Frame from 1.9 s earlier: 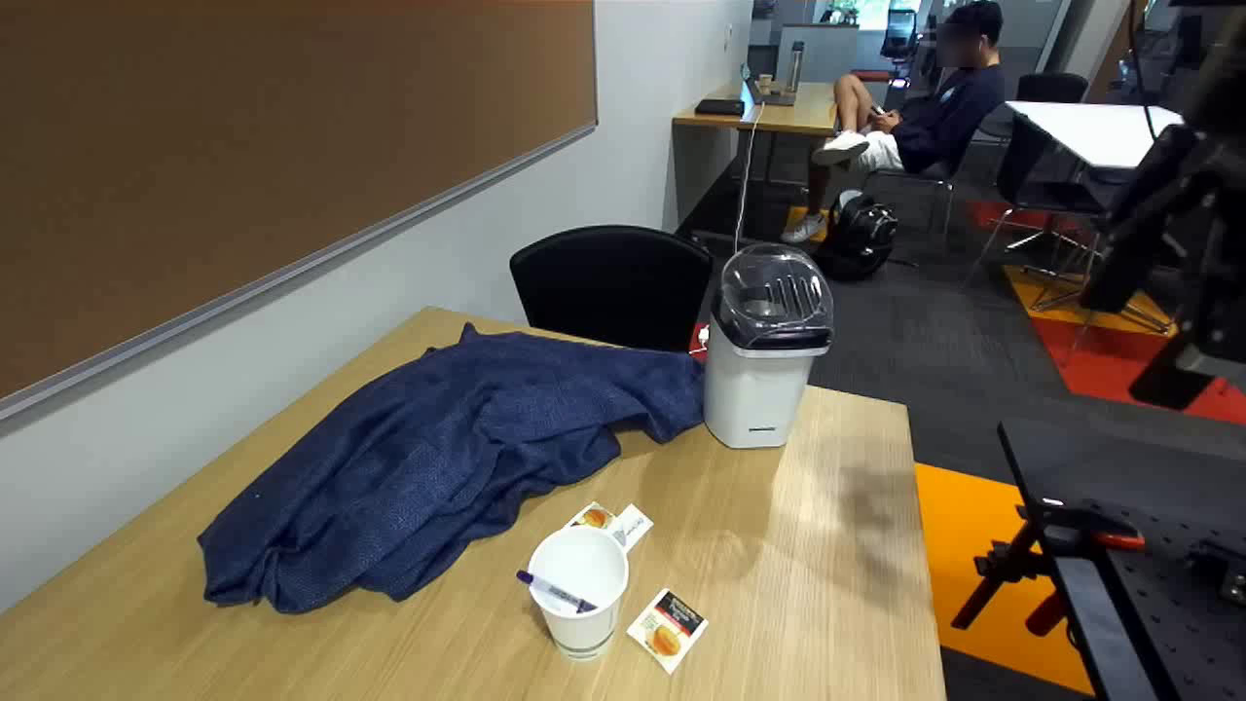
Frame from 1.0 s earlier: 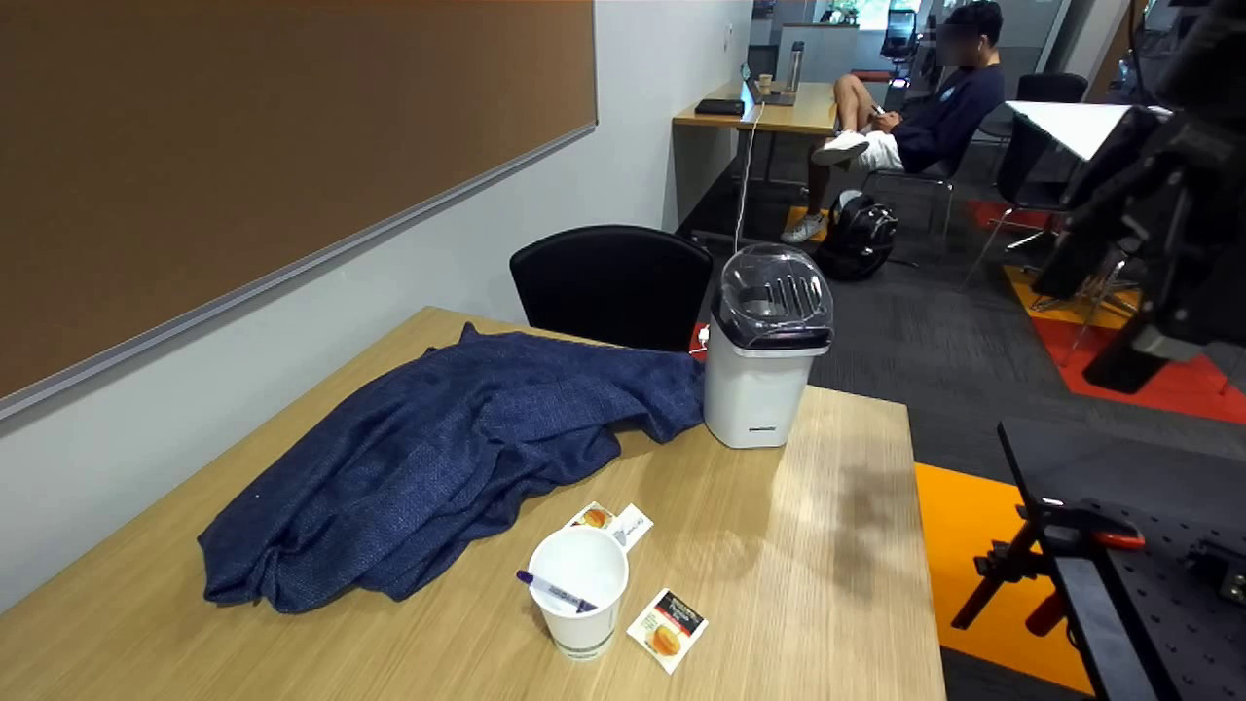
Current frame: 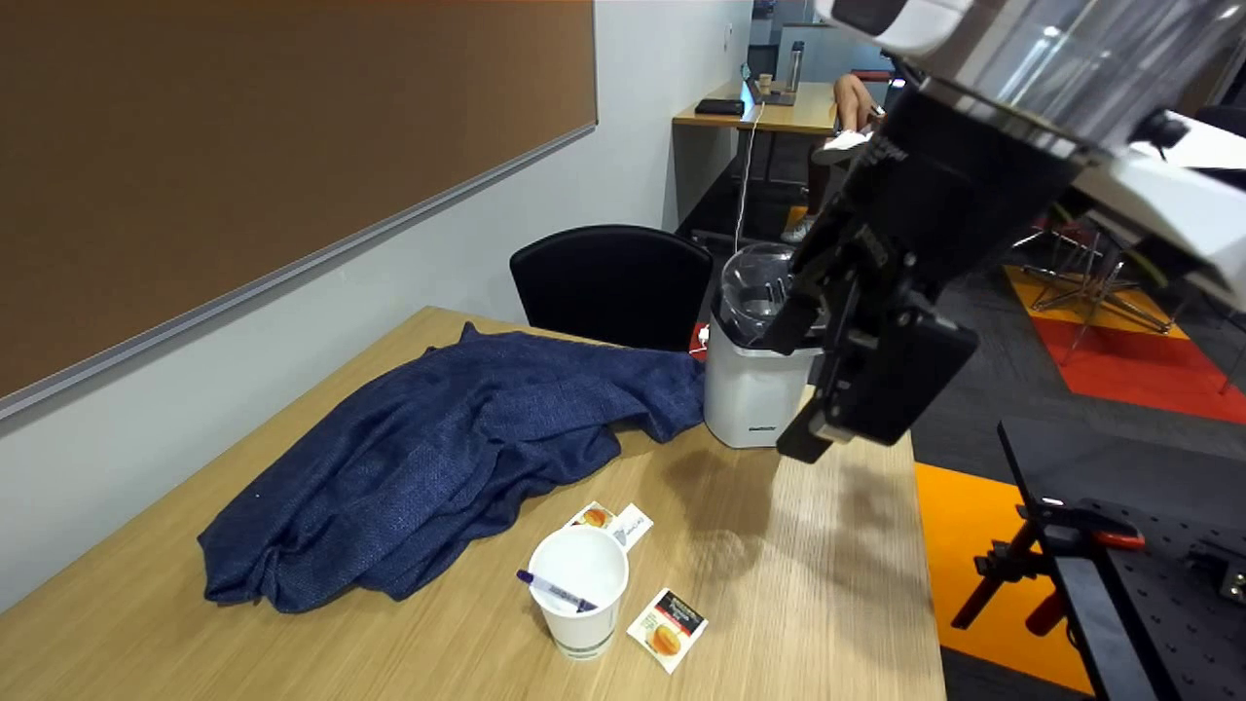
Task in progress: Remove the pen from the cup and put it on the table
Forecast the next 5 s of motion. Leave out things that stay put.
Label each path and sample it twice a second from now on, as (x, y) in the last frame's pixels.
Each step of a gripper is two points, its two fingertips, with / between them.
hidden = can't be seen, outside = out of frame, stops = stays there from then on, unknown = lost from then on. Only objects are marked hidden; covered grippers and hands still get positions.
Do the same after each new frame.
gripper: (768, 349)/(788, 446) (670, 391)/(674, 493) (622, 430)/(614, 526) (629, 478)/(620, 573) (626, 477)/(616, 572) (608, 506)/(599, 587) (597, 522)/(589, 585) (587, 534)/(579, 584) (579, 542)/(571, 589) (566, 547)/(558, 590) (559, 556)/(551, 599)

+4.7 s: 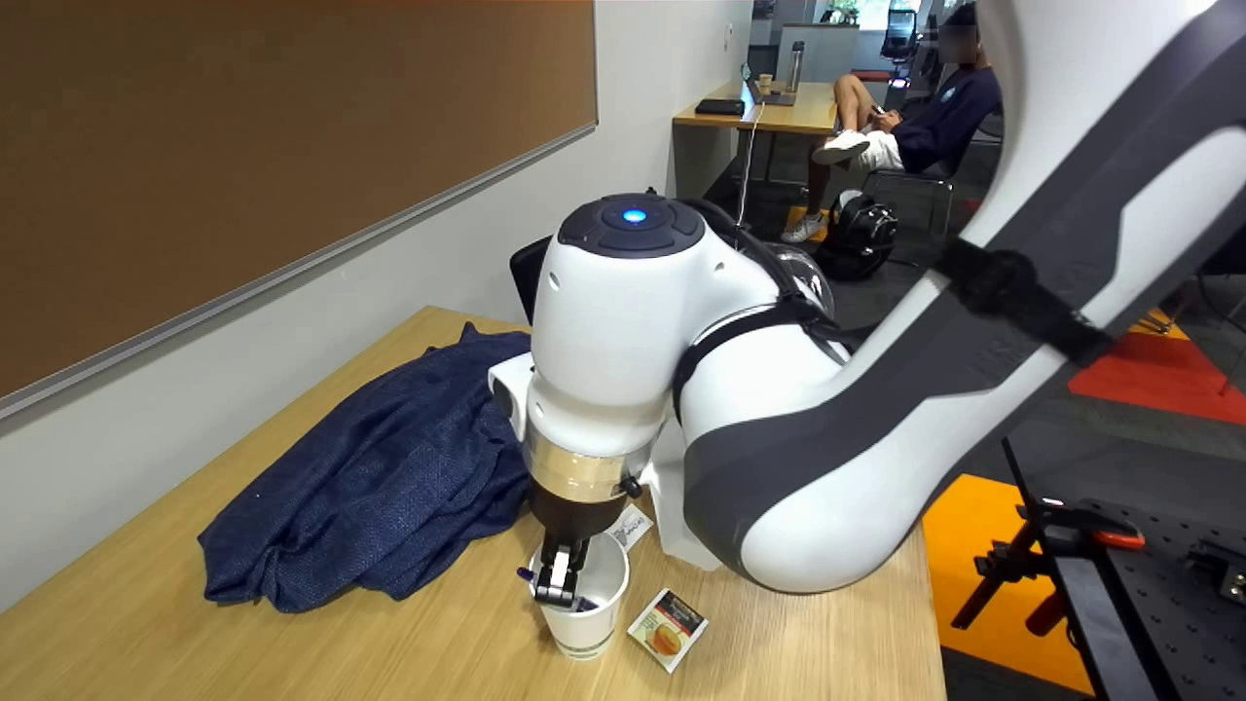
purple ballpoint pen: (559, 592) (560, 589) (562, 583) (570, 559) (578, 534) (617, 490) (701, 483) (787, 535) (814, 597) (797, 625) (786, 647)
gripper: (562, 552)/(553, 594) (557, 559)/(550, 601) (553, 580)/(552, 591) (545, 580)/(544, 591) (553, 533)/(551, 544) (590, 454)/(588, 465) (682, 454)/(679, 463) (770, 493)/(766, 501) (783, 550)/(778, 557) (769, 585)/(763, 591) (767, 614)/(760, 620)

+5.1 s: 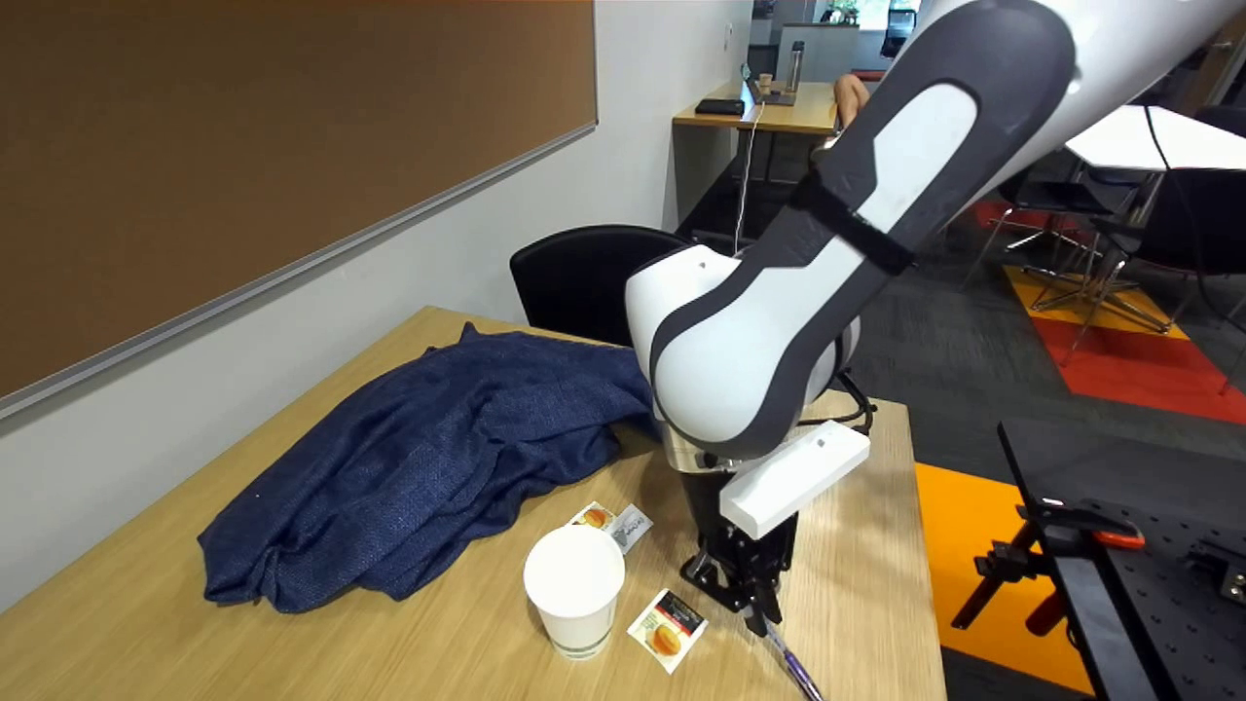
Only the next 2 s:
gripper: (769, 615)/(758, 626) (778, 582)/(730, 622) (780, 529)/(711, 579) (806, 461)/(730, 502) (829, 414)/(752, 450)

